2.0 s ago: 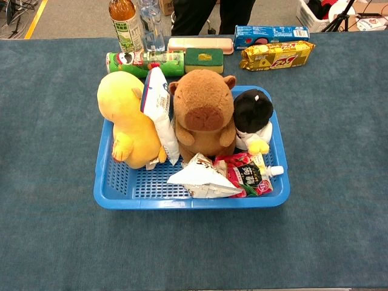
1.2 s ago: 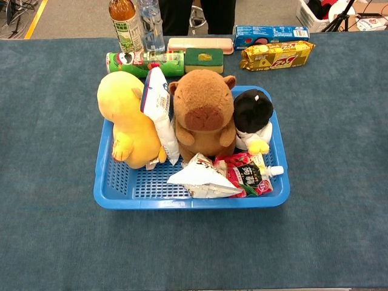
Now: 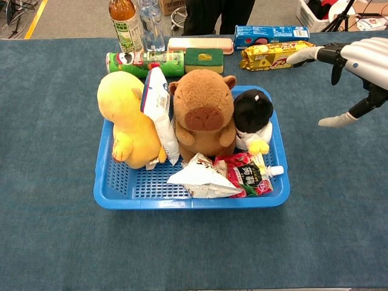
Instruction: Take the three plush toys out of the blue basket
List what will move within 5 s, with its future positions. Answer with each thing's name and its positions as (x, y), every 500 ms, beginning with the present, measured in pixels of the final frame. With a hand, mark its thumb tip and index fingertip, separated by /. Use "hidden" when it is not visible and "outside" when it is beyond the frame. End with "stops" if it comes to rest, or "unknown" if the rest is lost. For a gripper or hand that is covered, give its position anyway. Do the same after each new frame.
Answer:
black and white plush doll: (253, 121) (253, 121) (253, 121) (253, 121) (253, 121) (254, 123) (258, 123) (268, 106) (305, 93) (361, 108) (334, 150)
brown capybara plush: (204, 115) (204, 115) (204, 115) (204, 115) (204, 115) (204, 116) (204, 114) (207, 114) (212, 115) stops
right robot hand: (319, 122)/(288, 61) (304, 122)/(270, 67) (290, 129)/(254, 78) (279, 134)/(242, 87) (270, 136)/(235, 92) (263, 133)/(236, 94) (266, 128)/(248, 96) (276, 110)/(258, 72) (317, 98)/(300, 52) (378, 114)/(360, 67) (387, 128)/(365, 64)

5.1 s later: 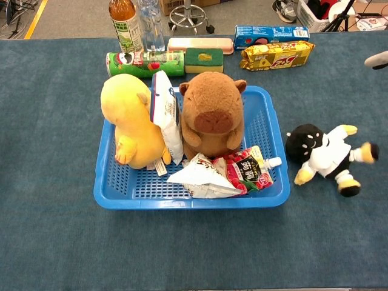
brown capybara plush: (212, 115) (212, 115) (212, 115) (212, 115) (212, 115) (214, 113) (220, 108) (241, 64) (328, 47) (372, 70) (379, 69)
yellow dinosaur plush: (133, 121) (133, 121) (133, 121) (133, 121) (133, 121) (134, 122) (137, 123) (141, 124) stops
white packet with blue print: (167, 116) (167, 116) (167, 116) (167, 116) (167, 116) (169, 117) (173, 117) (184, 118) (211, 139) stops
right robot hand: (387, 130)/(366, 63) (332, 131)/(294, 55) (268, 132)/(225, 60) (245, 129)/(204, 57) (236, 131)/(198, 61) (231, 123)/(201, 58) (233, 111)/(213, 59) (261, 75)/(246, 3) (350, 54)/(334, 0) outside outside

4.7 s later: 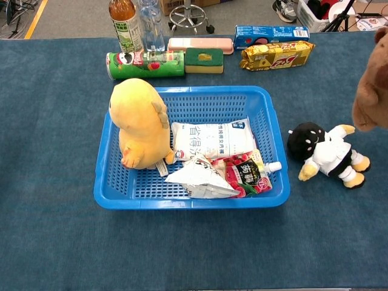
brown capybara plush: (384, 82) (375, 58) (377, 65) (379, 69) stops
yellow dinosaur plush: (141, 124) (141, 124) (141, 124) (141, 124) (144, 123) (149, 122) (143, 124) (143, 126) (134, 125) (86, 78) (43, 72)
left robot hand: outside outside outside (52, 128)/(72, 68) (92, 132)/(123, 78) (119, 125)/(154, 73) (122, 128)/(159, 80) (127, 130)/(160, 93) (122, 122)/(144, 84) (75, 78)/(86, 35) (32, 74)/(34, 30)

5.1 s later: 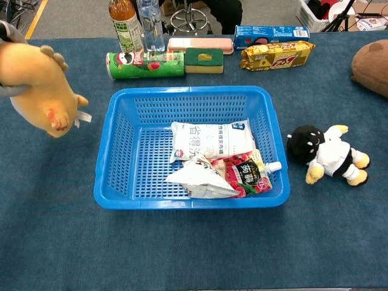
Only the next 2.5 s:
yellow dinosaur plush: (39, 87) (38, 110) (50, 100) (61, 98) (72, 97) (81, 95)
left robot hand: (28, 87)/(28, 45) (23, 123)/(25, 48) (8, 79)/(0, 21) outside outside outside

